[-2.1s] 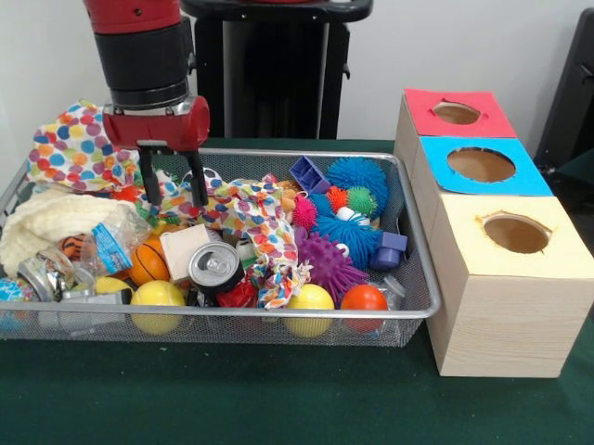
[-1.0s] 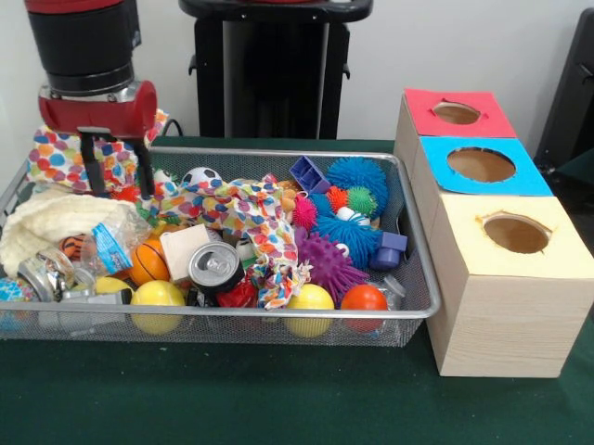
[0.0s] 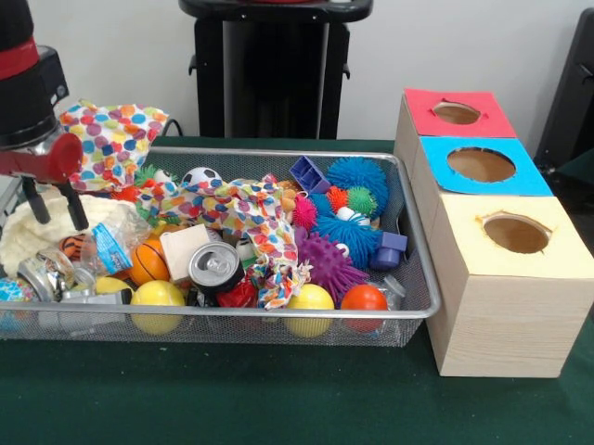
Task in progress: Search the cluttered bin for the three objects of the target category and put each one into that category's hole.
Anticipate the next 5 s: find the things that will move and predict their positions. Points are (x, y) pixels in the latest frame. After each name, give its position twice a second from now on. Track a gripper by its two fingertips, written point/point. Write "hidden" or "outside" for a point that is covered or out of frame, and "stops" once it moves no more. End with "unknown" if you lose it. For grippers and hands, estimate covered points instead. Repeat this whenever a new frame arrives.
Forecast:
clear plastic bottle with blue label: (110, 245) (110, 245) (110, 245) (110, 245) (110, 245) (110, 245) (110, 245) (110, 248) (111, 252) (113, 254) (114, 257)
gripper: (72, 230)/(43, 226) (84, 238)/(57, 234) (75, 236)/(50, 232) (80, 216)/(52, 213) (79, 208)/(49, 205) (89, 212)/(60, 209) (124, 218)/(97, 215) (149, 235)/(124, 234) (148, 239)/(123, 237) (150, 243)/(125, 241) (140, 244)/(126, 243)

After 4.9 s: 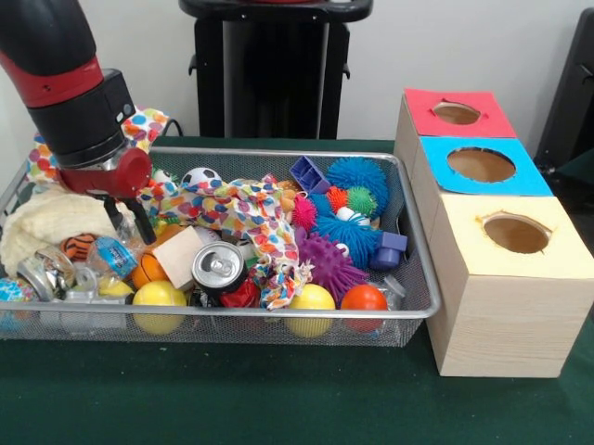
clear plastic bottle with blue label: (113, 256) (118, 261) (113, 253) (100, 213) (130, 169) (192, 134) (275, 92) (351, 73) (414, 71) (474, 68) (499, 67)
gripper: (142, 244)/(126, 242) (140, 244)/(126, 243) (128, 238)/(126, 238) (112, 196)/(111, 196) (136, 150)/(135, 150) (203, 113)/(202, 113) (280, 74)/(279, 74) (350, 52)/(350, 52) (415, 49)/(414, 49) (474, 48)/(474, 48) (500, 45)/(500, 45)

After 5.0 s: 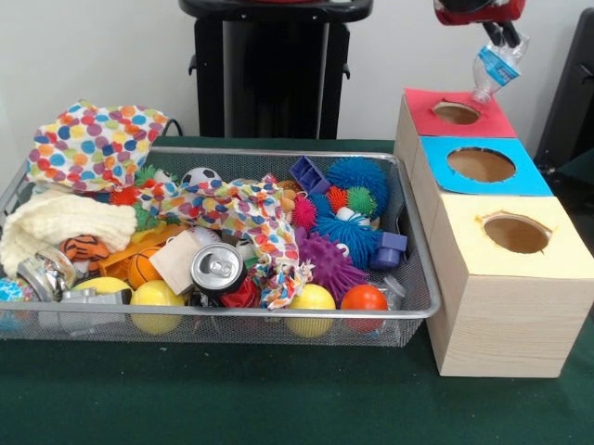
clear plastic bottle with blue label: (499, 67) (510, 72) (522, 80) (533, 86) (536, 95) (519, 106) (501, 117) (493, 122) hidden hidden hidden
gripper: (500, 45)/(500, 45) (512, 52)/(512, 52) (523, 59)/(523, 59) (537, 62)/(537, 62) (535, 78)/(535, 78) (521, 89)/(521, 89) (502, 94)/(502, 94) (496, 101)/(495, 101) (511, 99)/(479, 104) (515, 96)/(480, 102) (471, 93)/(436, 98)

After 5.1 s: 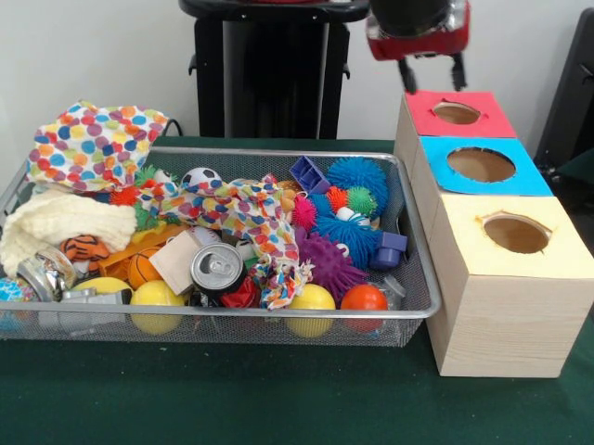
clear plastic bottle with blue label: (382, 302) (382, 302) (382, 302) (382, 302) (382, 302) (382, 302) (382, 302) (382, 302) (382, 302) (373, 295) (373, 293)
smooth orange ball: (364, 308) (364, 308) (364, 308) (364, 308) (364, 308) (364, 308) (364, 308) (364, 308) (364, 308) (375, 310) (377, 310)
gripper: (454, 91)/(419, 96) (370, 79)/(334, 78) (300, 122)/(264, 118) (269, 158)/(236, 153) (309, 182)/(275, 178) (375, 205)/(339, 203) (371, 241)/(336, 238) (365, 270)/(331, 266) (380, 289)/(346, 286) (397, 304)/(363, 301) (396, 309)/(362, 306)

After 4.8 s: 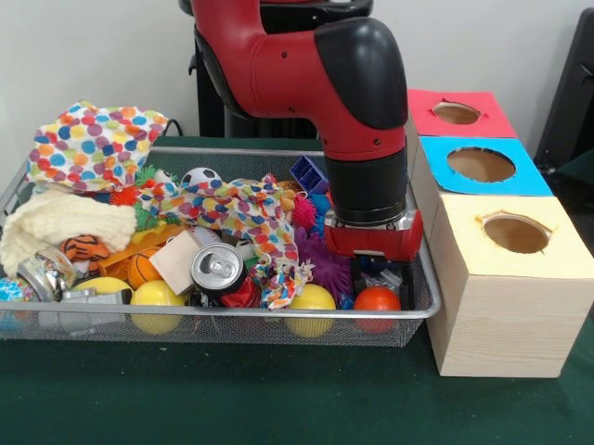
clear plastic bottle with blue label: (373, 293) (373, 293) (366, 295) (359, 296) (366, 293) (369, 290) (371, 289) (372, 287) (373, 287) (377, 292) (383, 296)
smooth orange ball: (377, 310) (378, 310) (386, 312) (385, 315) (384, 316) (372, 316) (371, 316) (373, 315) (373, 314) (368, 309) (356, 302)
gripper: (396, 308)/(362, 306) (396, 308)/(362, 305) (380, 300)/(380, 300) (370, 295)/(370, 295) (362, 283)/(362, 283) (357, 273)/(357, 273) (353, 271)/(353, 271) (355, 250)/(355, 250) (351, 244)/(320, 239) (348, 274)/(317, 270) (360, 274)/(330, 270)

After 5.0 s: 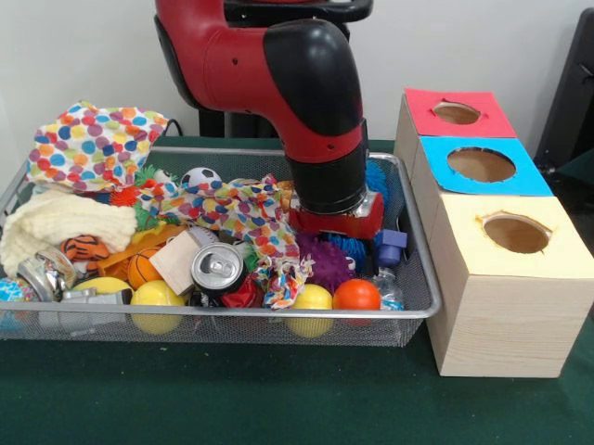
clear plastic bottle with blue label: (383, 296) (382, 295) (382, 292) (382, 292) (382, 292) (382, 292) (382, 293) (379, 288) (376, 286) stops
smooth orange ball: (356, 302) (358, 305) (360, 310) stops
gripper: (360, 274)/(330, 270) (362, 272)/(331, 269) (372, 260)/(340, 257) (386, 253)/(353, 250) (389, 265)/(356, 263) (400, 289)/(366, 286) (398, 296)/(365, 293) (392, 292)/(359, 287) (387, 260)/(354, 254) (378, 253)/(346, 248) (368, 275)/(336, 269)

